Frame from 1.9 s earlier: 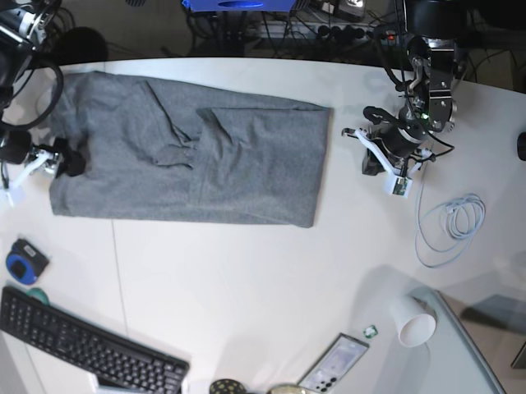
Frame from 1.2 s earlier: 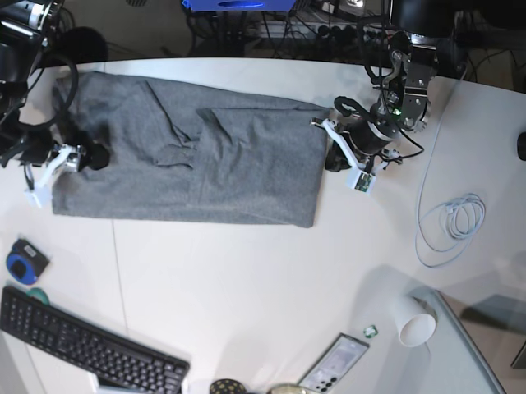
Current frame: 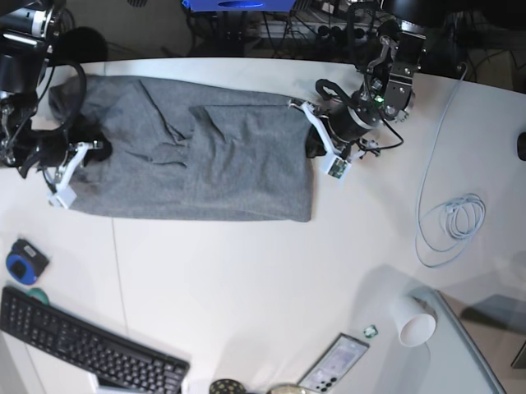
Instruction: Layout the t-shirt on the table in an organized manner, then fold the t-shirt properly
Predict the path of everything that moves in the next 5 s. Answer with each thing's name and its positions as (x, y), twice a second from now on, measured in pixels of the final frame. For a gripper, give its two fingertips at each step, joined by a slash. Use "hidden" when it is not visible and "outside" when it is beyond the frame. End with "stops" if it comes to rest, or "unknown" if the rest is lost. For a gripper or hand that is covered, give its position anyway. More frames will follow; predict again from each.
grey t-shirt: (183, 149) (168, 152) (189, 161) (217, 162) (226, 160) (240, 155) (249, 152) stops
robot's left gripper: (304, 151)/(304, 151) (272, 144)/(272, 144) (278, 159)/(278, 158) (278, 159)/(277, 159) (280, 161)/(280, 161) (365, 174)/(365, 174) (415, 152)/(415, 152) (426, 154)/(426, 154) (485, 141)/(485, 141) stops
robot's right gripper: (106, 153)/(105, 153) (93, 169)/(91, 170) (144, 188)/(141, 188) (203, 187)/(200, 187) (227, 182)/(212, 182) (263, 163)/(230, 170) (303, 144)/(269, 156) (329, 144)/(295, 157) (218, 194)/(218, 194) (192, 180)/(191, 180) (272, 189)/(271, 189)

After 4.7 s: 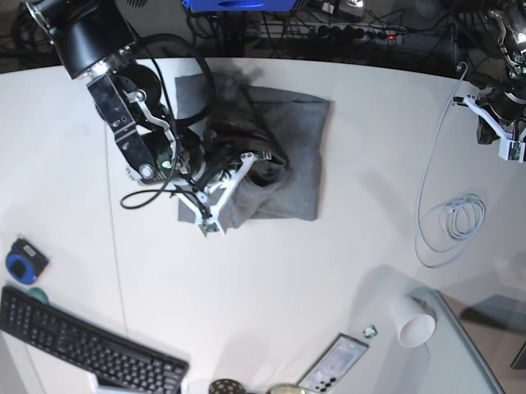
robot's left gripper: (482, 140)/(482, 140) (482, 141)/(482, 140) (482, 139)/(482, 139) (465, 142)/(465, 142) (465, 141)/(465, 141) (494, 102)/(494, 102) (425, 141)/(425, 141) (363, 162)/(320, 150) (310, 160)/(272, 151) (294, 158)/(289, 157) (298, 174)/(296, 170)
robot's right gripper: (234, 181)/(233, 181) (299, 193)/(298, 193) (196, 171)/(195, 171) (225, 142)/(224, 142) (286, 135)/(285, 135) (229, 168)/(227, 168) (212, 159)/(211, 159) (167, 162)/(166, 162) (162, 161)/(161, 161) (135, 162)/(134, 162) (127, 162)/(126, 162)

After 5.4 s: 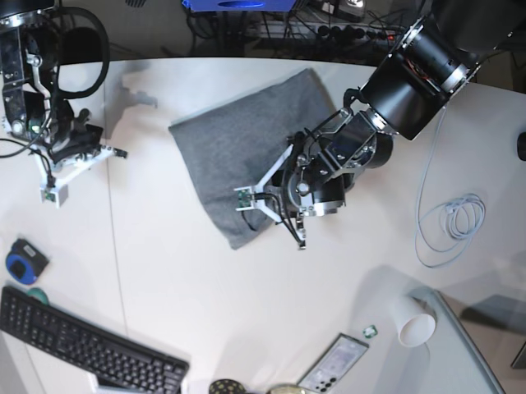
grey t-shirt: (262, 154) (233, 141) (233, 143) (237, 149) stops
robot's left gripper: (278, 195)/(278, 192) (229, 189)/(228, 185) (238, 187)/(237, 183) (240, 235)/(238, 203) (285, 199)/(285, 199) (399, 137)/(399, 137) (399, 154)/(398, 153) (406, 178)/(378, 166) (353, 196)/(327, 181) (350, 205)/(322, 189) (331, 210)/(305, 201)
robot's right gripper: (91, 164)/(90, 164) (72, 158)/(71, 157) (72, 159)/(72, 158) (73, 159)/(72, 158) (150, 150)/(149, 150) (167, 215)/(138, 225) (193, 223)/(165, 238) (205, 220)/(186, 231) (197, 222)/(193, 224) stops

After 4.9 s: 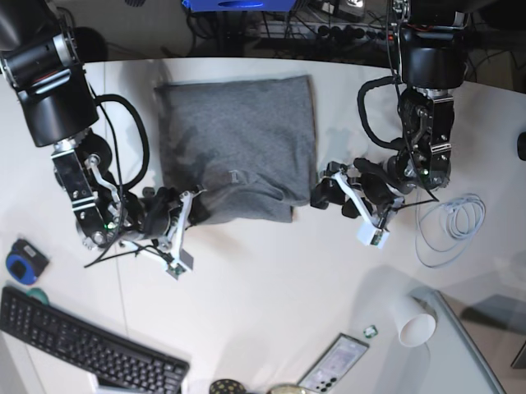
grey t-shirt: (236, 149) (234, 149) (233, 155) (231, 160) (230, 166) (229, 168) (229, 169) (226, 168) (221, 166) stops
robot's left gripper: (341, 212)/(314, 204) (306, 204)/(287, 197) (296, 213)/(295, 212) (286, 230)/(285, 229) (272, 239)/(271, 238) (256, 240)/(255, 239) (284, 252)/(251, 240) (302, 205)/(254, 178) (312, 162)/(278, 143) (298, 157)/(264, 135) (300, 146)/(267, 125)
robot's right gripper: (195, 224)/(192, 226) (195, 223)/(192, 225) (185, 243)/(182, 245) (181, 233)/(177, 235) (158, 231)/(155, 232) (149, 217)/(146, 218) (149, 217)/(146, 218) (144, 218)/(141, 218) (151, 215)/(135, 219) (150, 178)/(132, 183) (164, 138)/(157, 139)

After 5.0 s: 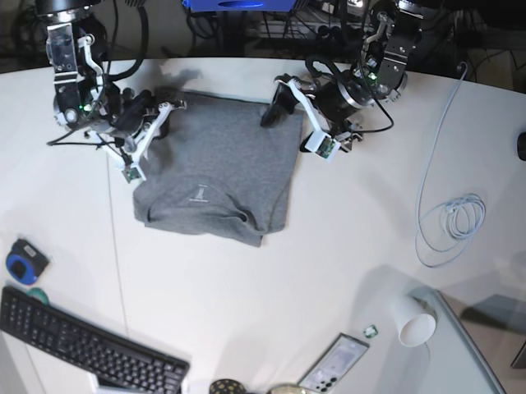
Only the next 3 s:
grey t-shirt: (218, 164) (216, 160) (216, 161) (216, 161) (212, 157) (209, 153) (208, 153)
robot's left gripper: (300, 146)/(267, 125) (294, 152)/(260, 129) (283, 171)/(247, 148) (299, 169)/(299, 169) (267, 138)/(267, 138) (274, 145)/(274, 145) (331, 64)/(331, 64)
robot's right gripper: (164, 138)/(157, 139) (163, 135)/(156, 137) (170, 116)/(163, 118) (170, 128)/(162, 130) (163, 117)/(157, 119) (145, 118)/(138, 121) (117, 47)/(110, 49)

